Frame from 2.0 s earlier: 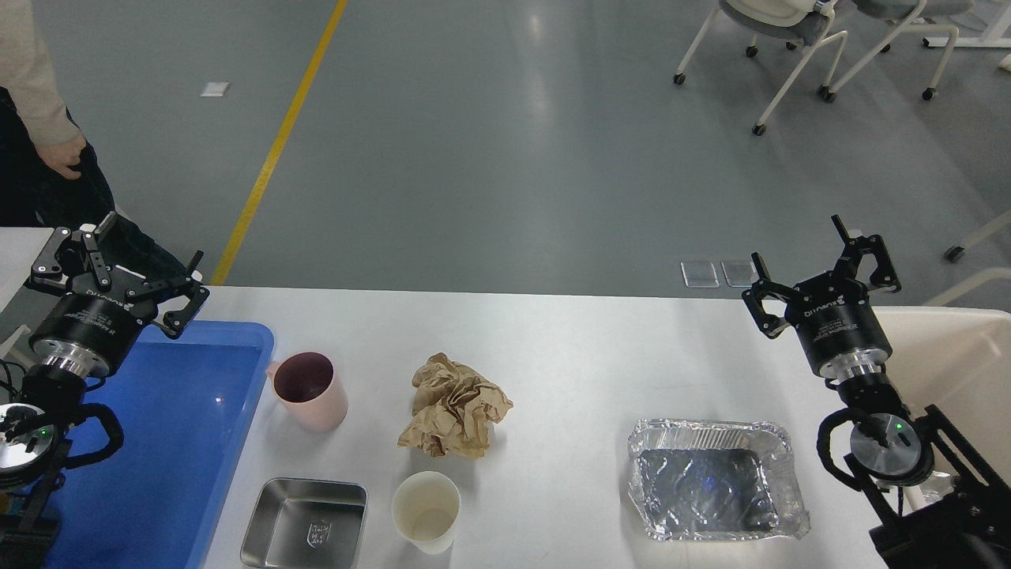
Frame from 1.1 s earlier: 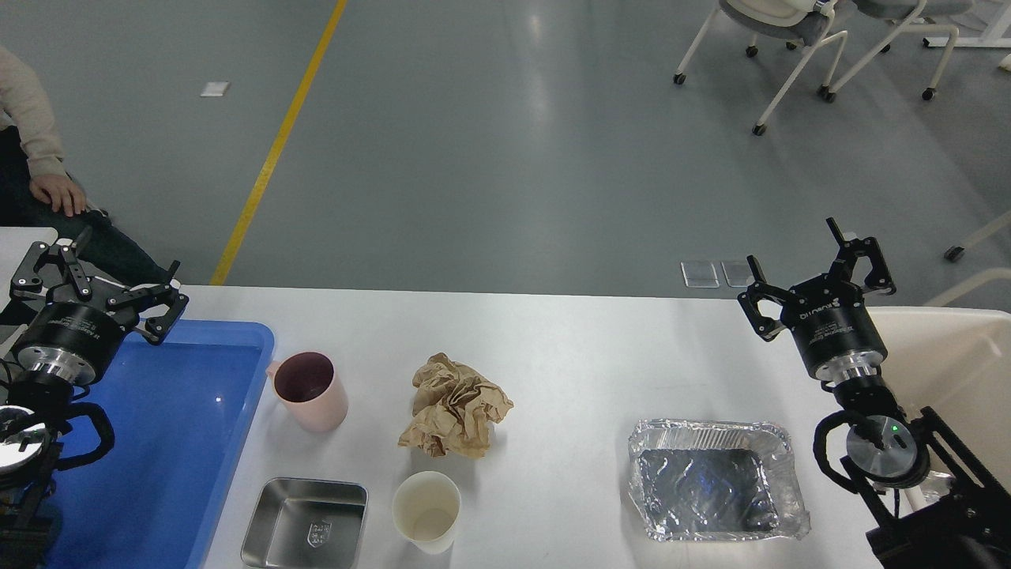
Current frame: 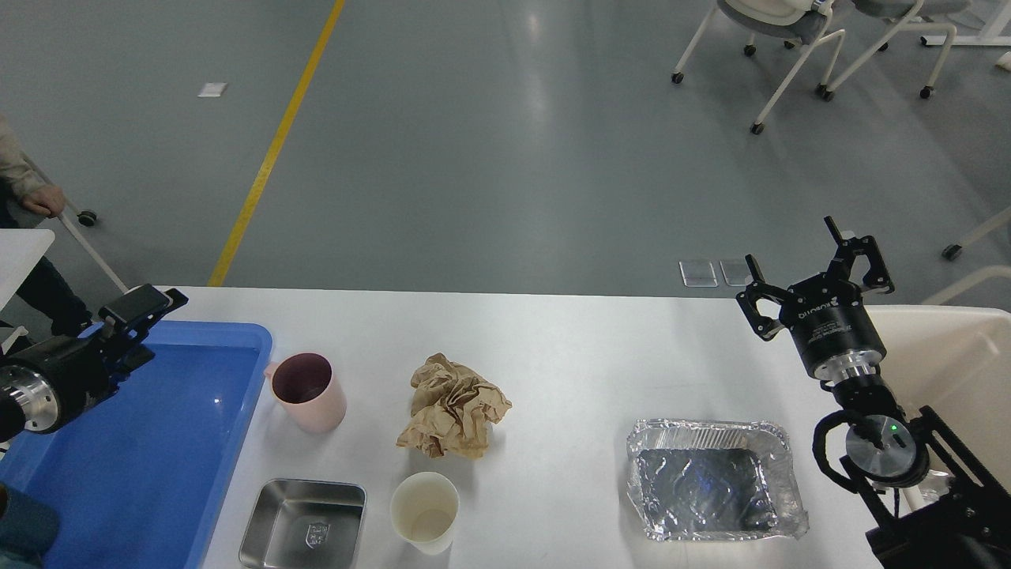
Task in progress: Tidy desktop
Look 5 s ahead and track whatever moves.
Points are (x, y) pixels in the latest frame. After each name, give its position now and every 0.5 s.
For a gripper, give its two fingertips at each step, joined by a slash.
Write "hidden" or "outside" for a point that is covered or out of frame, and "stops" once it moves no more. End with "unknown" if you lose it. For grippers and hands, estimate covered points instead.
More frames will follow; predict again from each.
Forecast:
pink mug: (310, 390) (310, 390) (310, 390) (310, 390) (312, 390) (319, 389) (314, 375) (156, 262) (104, 379) (111, 464) (126, 493)
robot's left gripper: (192, 270)/(169, 323) (95, 357)/(37, 402) (108, 312)/(54, 355) (221, 338)/(182, 376) (279, 374)/(252, 393) (293, 379)/(284, 384) (282, 370)/(282, 370) (121, 245)/(121, 245) (16, 362)/(14, 362) (56, 447)/(54, 447) (110, 457)/(51, 468)
robot's right gripper: (822, 213)/(751, 248) (824, 218)/(753, 252) (824, 219)/(754, 254) (823, 220)/(753, 255) (824, 222)/(754, 256) (825, 222)/(755, 256) (824, 222)/(754, 256) (810, 216)/(739, 250) (808, 216)/(737, 250) (805, 216)/(734, 249) (799, 215)/(729, 249)

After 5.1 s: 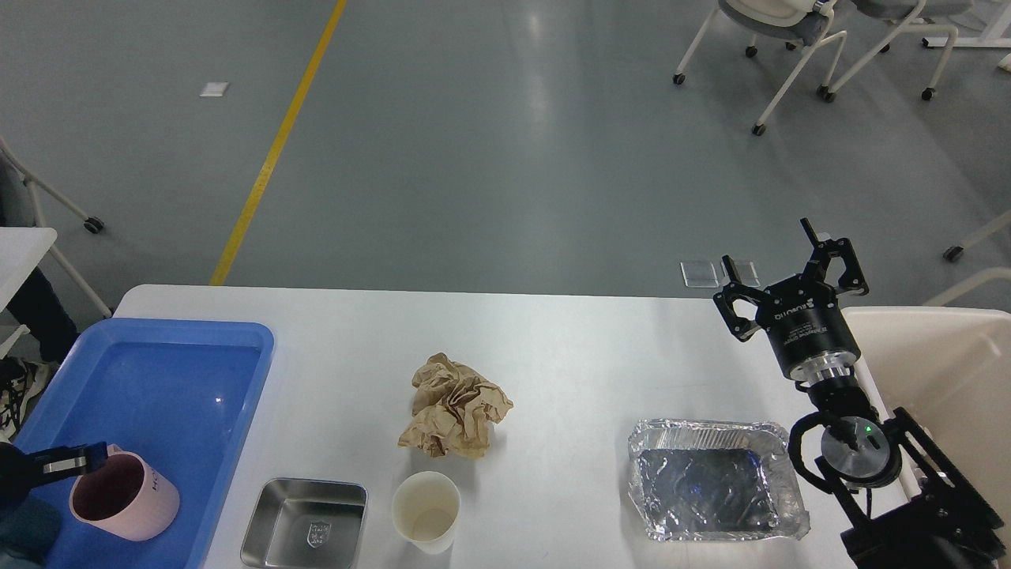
small steel tray: (305, 523) (305, 523) (305, 523) (305, 523) (305, 523) (305, 523) (305, 523) (286, 495) (240, 420) (194, 346) (169, 345)
robot's left gripper: (111, 447)/(44, 459) (108, 378)/(39, 383) (140, 323)/(75, 321) (274, 402)/(221, 381) (277, 478)/(225, 455) (268, 496)/(214, 478) (279, 501)/(248, 492) (270, 496)/(270, 496) (231, 460)/(231, 460) (190, 322)/(190, 322) (142, 339)/(140, 339)

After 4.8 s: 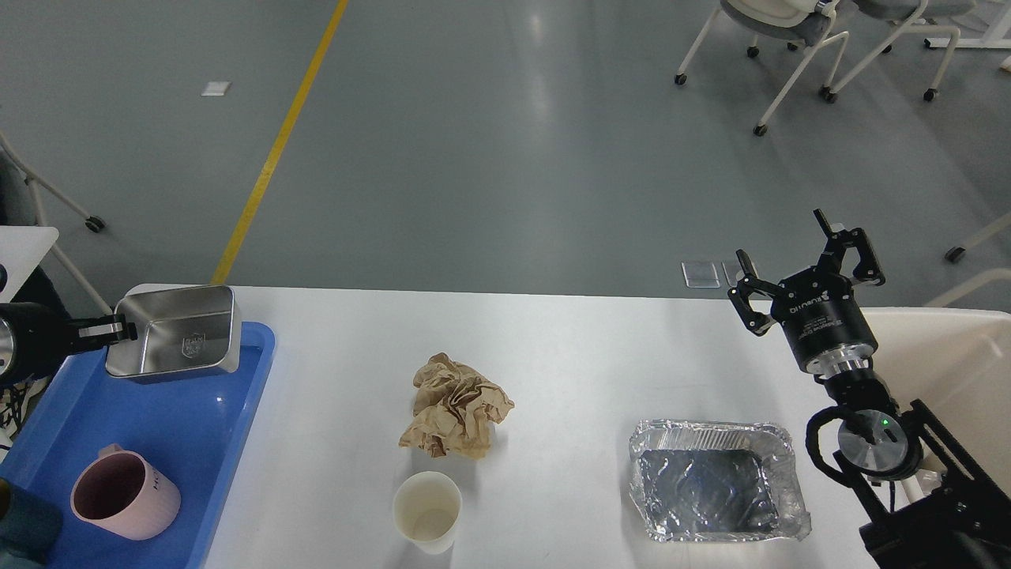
small steel tray: (175, 333) (157, 365) (149, 378) (157, 386) stops
robot's left gripper: (131, 327)/(130, 327) (114, 368)/(112, 369) (118, 374)/(69, 397) (128, 309)/(84, 353) (63, 155)/(114, 217) (106, 240)/(185, 279) (132, 295)/(208, 330) (136, 312)/(210, 346) (161, 333)/(228, 367) (169, 339)/(233, 373) (194, 340)/(254, 376)
robot's right gripper: (812, 205)/(743, 242) (812, 207)/(742, 244) (811, 211)/(742, 247) (810, 213)/(741, 250) (814, 202)/(752, 247) (741, 221)/(718, 275) (795, 273)/(825, 302) (917, 379)/(981, 382) (976, 414)/outside (851, 433)/(914, 446) (786, 452)/(843, 461)

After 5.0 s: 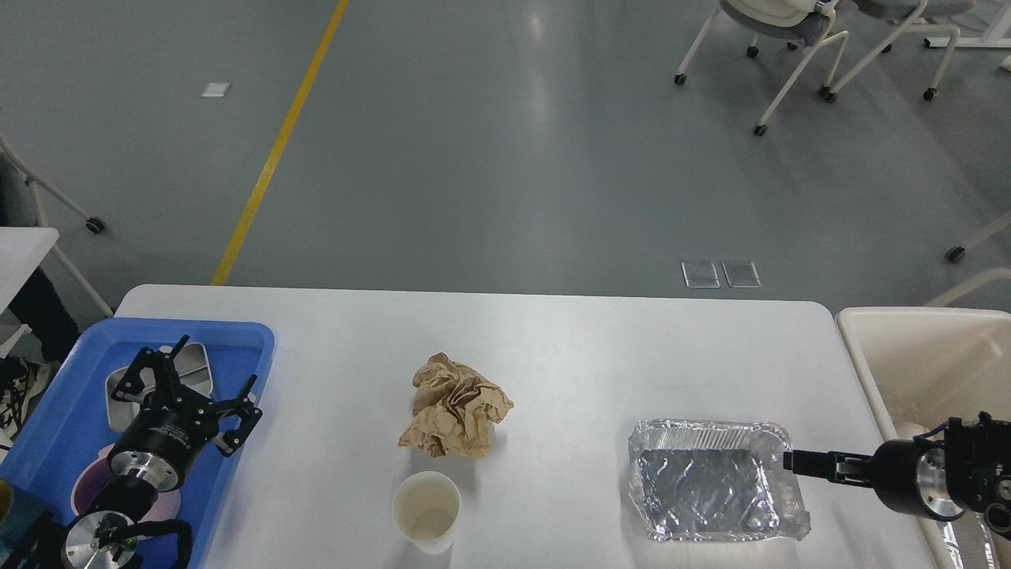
aluminium foil tray: (716, 480) (716, 480) (716, 482) (736, 462) (811, 364) (747, 336) (636, 333) (612, 331) stops
robot's left gripper: (194, 340)/(254, 376) (194, 340)/(254, 376) (194, 341)/(254, 377) (203, 341)/(262, 379) (195, 342)/(253, 379) (216, 344)/(264, 388) (221, 331)/(266, 378) (265, 282)/(268, 340) (156, 356)/(107, 399) (162, 360)/(107, 397) (315, 419)/(265, 436)
robot's right gripper: (786, 452)/(844, 461) (761, 489)/(807, 489) (775, 506)/(775, 506) (779, 493)/(779, 493) (869, 410)/(869, 410) (777, 367)/(777, 367) (685, 353)/(685, 353) (669, 354)/(669, 354) stops

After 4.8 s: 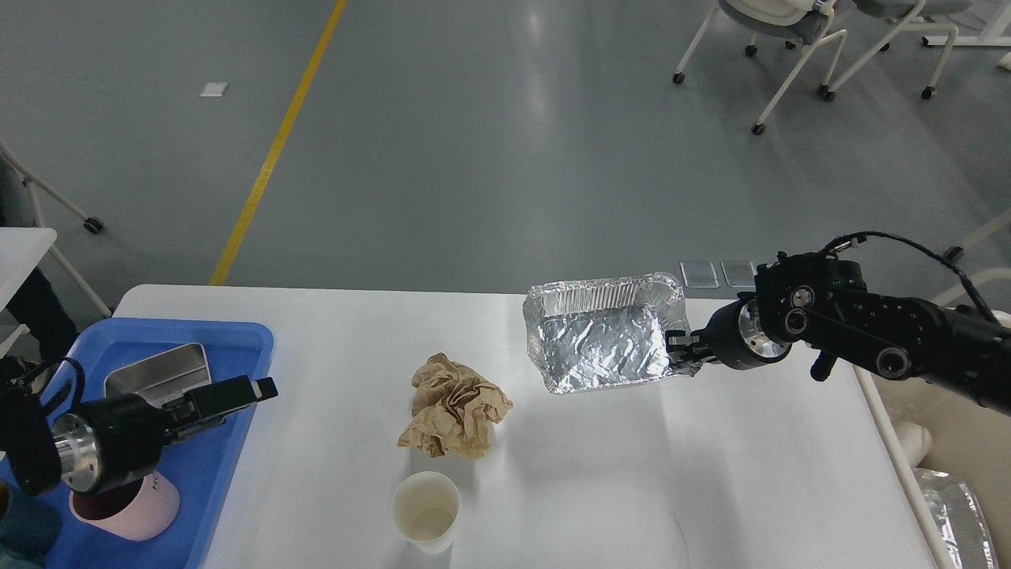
aluminium foil tray: (608, 333) (604, 333) (600, 332) (598, 328) (596, 324) (585, 331) (571, 341) (573, 336) stops
white paper cup: (427, 511) (427, 511) (427, 511) (421, 515) (391, 474) (402, 336) (512, 257) (583, 295) (600, 301) (608, 299) (610, 299)
robot's left gripper: (277, 384)/(228, 410) (348, 446)/(299, 459) (406, 484)/(370, 485) (417, 505)/(417, 505) (382, 493)/(382, 493) (346, 265)/(346, 265) (486, 226)/(486, 226) (572, 290)/(571, 290) (594, 290)/(566, 278) (617, 295)/(563, 273) (619, 293)/(562, 269)
robot's right gripper: (669, 356)/(669, 356) (662, 357)/(662, 357) (661, 357)/(661, 357) (657, 353)/(657, 353) (655, 349)/(655, 349) (636, 360)/(636, 360) stops

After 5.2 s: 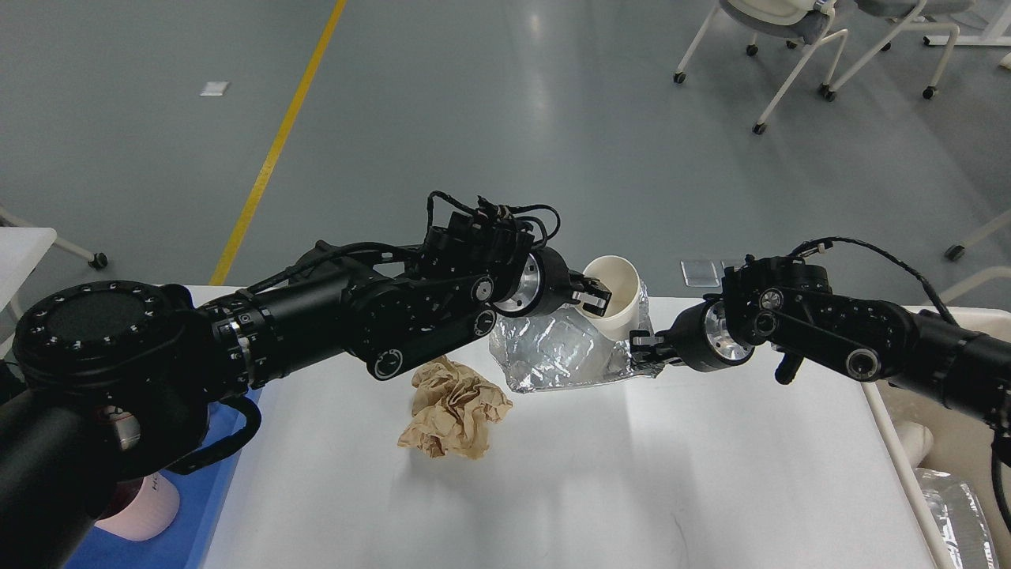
aluminium foil tray: (573, 332) (577, 337) (577, 338) (577, 338) (578, 345) (594, 348) (588, 349) (589, 343) stops
white paper cup: (610, 299) (600, 318) (607, 321) (616, 322) (621, 329) (638, 332) (635, 333) (636, 329) stops
robot's left gripper: (618, 293)/(561, 268) (608, 312)/(553, 283) (609, 312)/(554, 283) (610, 312)/(554, 283) (637, 245)/(574, 225) (425, 188)/(361, 168) (167, 276)/(92, 278) (221, 361)/(157, 366) (381, 366)/(330, 373) (450, 385)/(403, 396) (482, 402)/(456, 408)
robot's right gripper: (631, 358)/(631, 358) (633, 361)/(633, 361) (635, 364)/(635, 364) (634, 364)/(634, 364) (637, 370)/(637, 370) (652, 374)/(652, 374) (647, 376)/(647, 376) (645, 374)/(645, 374) stops

